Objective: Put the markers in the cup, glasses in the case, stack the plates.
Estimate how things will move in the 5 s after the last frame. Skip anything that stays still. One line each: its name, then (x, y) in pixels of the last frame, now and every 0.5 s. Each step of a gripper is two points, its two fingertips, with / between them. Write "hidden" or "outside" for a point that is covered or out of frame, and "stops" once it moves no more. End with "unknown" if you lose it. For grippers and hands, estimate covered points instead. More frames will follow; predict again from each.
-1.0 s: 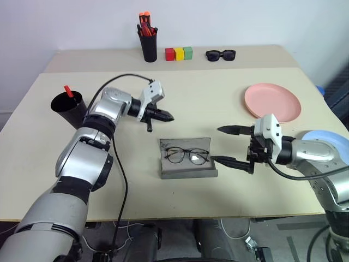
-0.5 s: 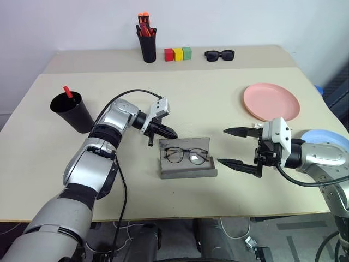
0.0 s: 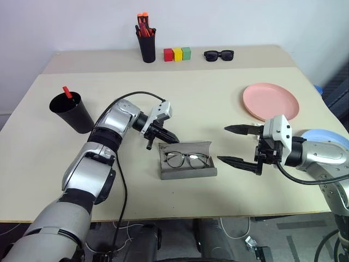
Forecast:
blue plate: (336, 161) (336, 161) (336, 161) (336, 161) (336, 161) (336, 161) (336, 161) (336, 160) (334, 145) (324, 95) (287, 100)
left gripper: (179, 141)/(178, 144) (182, 138)/(180, 140) (185, 131)/(184, 133) (189, 125)/(188, 127) (193, 95)/(197, 116) (194, 105)/(195, 129) (177, 117)/(181, 143) (171, 117)/(178, 144) (173, 114)/(181, 140) (173, 106)/(183, 131) (164, 106)/(176, 130)
right gripper: (216, 157)/(224, 128) (218, 150)/(226, 122) (219, 143)/(229, 116) (221, 136)/(232, 110) (247, 129)/(266, 111) (290, 156)/(315, 142) (295, 163)/(319, 150) (297, 167)/(316, 153) (306, 152)/(313, 145) (298, 108)/(301, 103) (263, 108)/(270, 102)

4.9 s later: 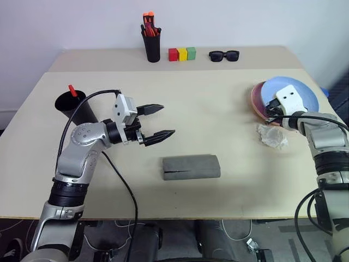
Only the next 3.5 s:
blue plate: (290, 99) (274, 103) stops
crumpled white tissue: (272, 136) (272, 136) (272, 136) (270, 133) (266, 114) (266, 100) (265, 104) (265, 104)
left gripper: (164, 106)/(176, 130) (165, 106)/(177, 130) (168, 108)/(178, 133) (165, 110)/(176, 135) (164, 108)/(174, 133) (158, 104)/(171, 128) (145, 101)/(159, 123) (132, 99)/(147, 120)
right gripper: (266, 110)/(268, 105) (255, 100)/(279, 91) (266, 135)/(288, 127) (266, 135)/(270, 132) (264, 118)/(268, 115) (261, 95)/(273, 90) (245, 99)/(263, 85) (222, 119)/(235, 96)

